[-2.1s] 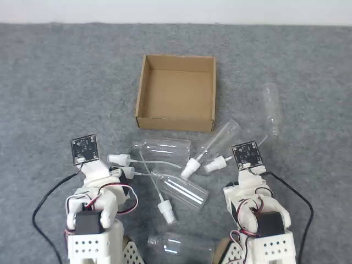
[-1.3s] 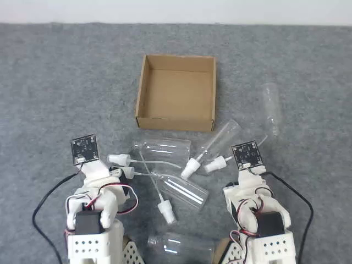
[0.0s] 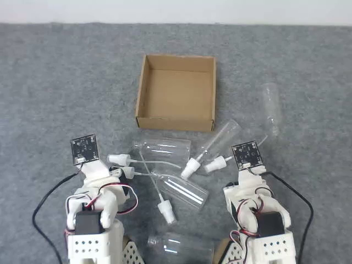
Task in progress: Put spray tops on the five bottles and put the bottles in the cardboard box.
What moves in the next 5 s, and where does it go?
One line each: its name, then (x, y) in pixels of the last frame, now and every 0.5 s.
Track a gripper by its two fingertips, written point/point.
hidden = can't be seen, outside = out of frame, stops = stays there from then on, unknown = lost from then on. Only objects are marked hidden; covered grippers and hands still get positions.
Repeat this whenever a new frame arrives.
left gripper: (108, 168)/(113, 167) (108, 168)/(113, 167) (103, 163)/(110, 162) (98, 158)/(107, 157) (95, 156)/(110, 156) (95, 157)/(118, 156) (95, 157)/(126, 156) stops
right gripper: (230, 183)/(236, 182) (230, 183)/(236, 182) (231, 176)/(237, 174) (232, 168)/(239, 167) (234, 156)/(244, 153) (236, 141)/(252, 135) (238, 126)/(260, 116) (232, 125)/(263, 108) (242, 121)/(275, 104) (256, 110)/(286, 98) (255, 107)/(284, 97)

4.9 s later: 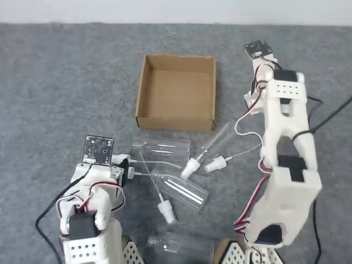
clear plastic bottle: hidden hidden hidden (272, 109) (272, 110) (273, 113) (274, 120) (270, 134) (265, 148) (262, 155) (258, 176)
right gripper: (255, 107)/(284, 96) (255, 110)/(284, 100) (254, 113)/(284, 105) (254, 116)/(284, 111) (256, 124)/(285, 121) (257, 130)/(286, 130) (257, 134)/(286, 138) (257, 137)/(285, 146) (256, 143)/(279, 158) (255, 145)/(276, 167) (252, 150)/(282, 174)

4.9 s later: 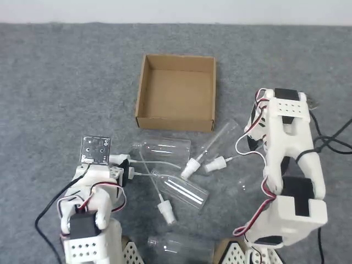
right gripper: (252, 151)/(282, 175) (250, 150)/(283, 169) (245, 151)/(283, 161) (239, 148)/(281, 144) (241, 146)/(282, 135) (246, 156)/(283, 139) (249, 167)/(276, 141) (251, 176)/(268, 141) (252, 179)/(260, 143) (252, 180)/(255, 144) (252, 182)/(255, 146)

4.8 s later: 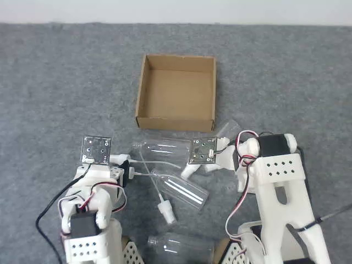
right gripper: (252, 180)/(255, 144) (252, 184)/(254, 148) (252, 187)/(253, 153) (251, 188)/(255, 154) (249, 188)/(259, 155) (247, 187)/(263, 156) (246, 184)/(268, 157) (248, 186)/(263, 156) (249, 186)/(260, 156) stops

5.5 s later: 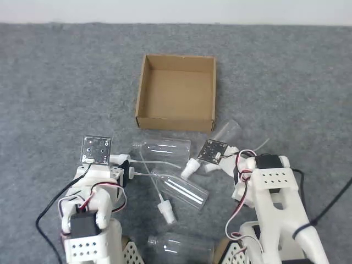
right gripper: (250, 186)/(259, 160) (248, 183)/(261, 158) (247, 179)/(263, 157) (246, 176)/(265, 156) (247, 177)/(263, 155) (248, 178)/(262, 155) (248, 179)/(261, 156) (248, 180)/(261, 157) (248, 185)/(260, 161) (250, 187)/(259, 164) (254, 186)/(262, 165)

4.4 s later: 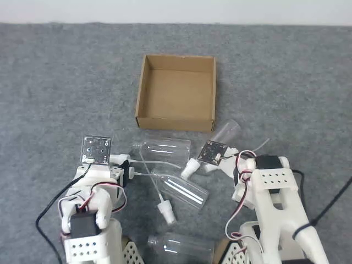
clear plastic bottle: hidden hidden hidden hidden hidden (266, 152) (248, 150) (242, 148) (244, 156) (246, 157) (247, 158)
left gripper: (96, 160)/(128, 160) (96, 160)/(128, 160) (96, 160)/(128, 160) (96, 160)/(128, 160) (96, 160)/(128, 160) (96, 160)/(128, 160) (96, 160)/(128, 160) (96, 160)/(128, 160) (94, 159)/(126, 159) (91, 157)/(122, 156) (87, 155)/(118, 154)
right gripper: (250, 187)/(258, 164) (253, 186)/(261, 165) (256, 186)/(264, 166) (257, 181)/(267, 164) (256, 174)/(270, 159) (255, 159)/(272, 149) (234, 153)/(252, 142) (221, 148)/(242, 138) (220, 151)/(241, 141) stops

